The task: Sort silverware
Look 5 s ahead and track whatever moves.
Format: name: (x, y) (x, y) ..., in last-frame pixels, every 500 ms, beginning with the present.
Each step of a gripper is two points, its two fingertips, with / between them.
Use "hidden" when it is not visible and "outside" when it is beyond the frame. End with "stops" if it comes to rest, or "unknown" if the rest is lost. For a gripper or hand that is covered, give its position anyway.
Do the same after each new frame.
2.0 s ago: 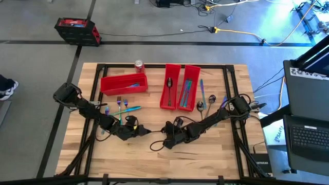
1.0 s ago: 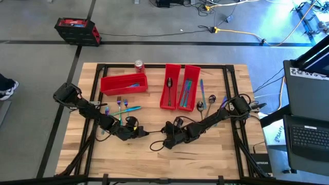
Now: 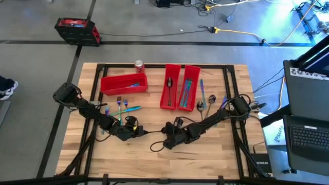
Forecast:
silver spoon: (160, 131) (160, 130) (161, 129) (164, 125) (165, 114) (159, 96) (163, 85) (166, 75) (169, 75) (172, 75) (175, 77)
robot's left gripper: (148, 132)/(149, 132) (149, 132)/(149, 132) (151, 131)/(151, 131) (152, 129)/(152, 129) (154, 117)/(154, 117) (151, 103)/(151, 103) (155, 93)/(155, 93) (159, 82)/(159, 82) (172, 82)/(172, 82) (172, 84)/(172, 84) (173, 86)/(173, 86)
robot's right gripper: (165, 131)/(165, 131) (163, 134)/(164, 132) (168, 125)/(169, 121) (175, 98)/(179, 94) (179, 92)/(183, 88) (187, 86)/(192, 84) (190, 85)/(195, 82) (198, 80)/(203, 77) (205, 84)/(210, 81) (210, 89)/(214, 86) (203, 100)/(207, 98)

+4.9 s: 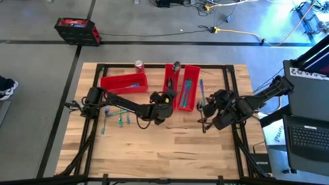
silver spoon: (174, 77) (178, 82) (178, 84) (175, 84) (173, 88) (171, 88) stops
robot's left gripper: (172, 85)/(172, 85) (175, 90)/(175, 90) (174, 90)/(174, 90) (173, 90)/(173, 90) (172, 90)/(172, 90) (169, 90)/(169, 90) (169, 90)/(169, 90) (169, 91)/(169, 91) (168, 92)/(168, 91) (168, 91)/(169, 89) (169, 89)/(170, 87)
robot's right gripper: (206, 98)/(210, 95) (196, 101)/(200, 99) (196, 111)/(199, 108) (196, 112)/(200, 109) (196, 112)/(200, 109) (196, 112)/(200, 109) (197, 111)/(200, 108) (199, 109)/(202, 106) (201, 106)/(204, 104) stops

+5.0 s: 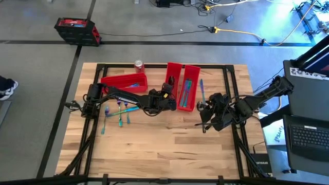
robot's left gripper: (169, 89)/(170, 87) (171, 93)/(172, 91) (170, 98)/(171, 96) (168, 98)/(169, 95) (168, 93)/(169, 90) (170, 91)/(171, 89) (171, 89)/(171, 88) (169, 83)/(169, 83) (172, 88)/(172, 88) (170, 90)/(170, 90) (162, 112)/(162, 112)
robot's right gripper: (202, 105)/(205, 102) (201, 107)/(205, 104) (201, 111)/(204, 109) (201, 111)/(204, 109) (201, 111)/(204, 109) (201, 111)/(204, 109) (201, 111)/(204, 109) (200, 112)/(204, 109) (200, 112)/(204, 109) (198, 109)/(201, 106) (190, 112)/(193, 109)

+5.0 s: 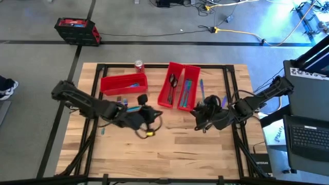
robot's left gripper: (162, 112)/(162, 112) (142, 114)/(142, 114) (132, 120)/(132, 120) (130, 113)/(130, 113) (129, 114)/(129, 114) (125, 115)/(125, 115) stops
robot's right gripper: (190, 112)/(193, 109) (191, 110)/(193, 107) (173, 110)/(176, 106) (151, 116)/(152, 111) (137, 116)/(136, 111) (135, 118)/(131, 110) (133, 115)/(129, 107) (136, 110)/(131, 102) (138, 108)/(133, 100) (138, 105)/(134, 99) (138, 105)/(135, 100)

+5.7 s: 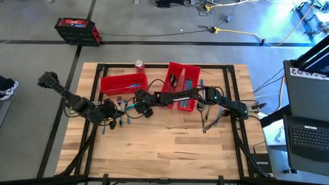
robot's left gripper: (125, 113)/(125, 113) (125, 113)/(125, 113) (125, 113)/(125, 113) (125, 113)/(125, 113) (124, 112)/(124, 114) (118, 108)/(123, 116) (114, 111)/(118, 119) (113, 106)/(119, 114) (113, 108)/(119, 116) (114, 110)/(117, 114) (115, 112)/(115, 112)

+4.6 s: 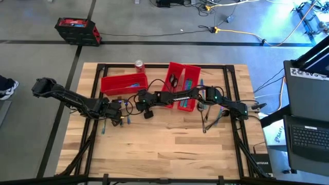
iridescent table knife: (125, 108) (125, 108) (126, 108) (126, 107) (136, 111) (146, 115) (165, 111) (182, 92) (189, 80) (189, 78) (189, 77)
robot's left gripper: (114, 110)/(116, 113) (115, 112)/(115, 112) (115, 112)/(115, 112) (118, 114)/(118, 114) (129, 121)/(129, 121) (143, 121)/(143, 121) (162, 119)/(162, 119) (178, 106)/(178, 106) (188, 90)/(188, 90) (187, 91)/(187, 91) (185, 91)/(185, 91)
robot's right gripper: (138, 106)/(138, 106) (138, 106)/(138, 106) (137, 107)/(137, 102) (136, 105)/(136, 96) (135, 91)/(137, 81) (142, 89)/(146, 78) (157, 98)/(161, 87) (184, 94)/(189, 84) (204, 95)/(206, 88) (204, 96)/(204, 95) (204, 97)/(204, 97)

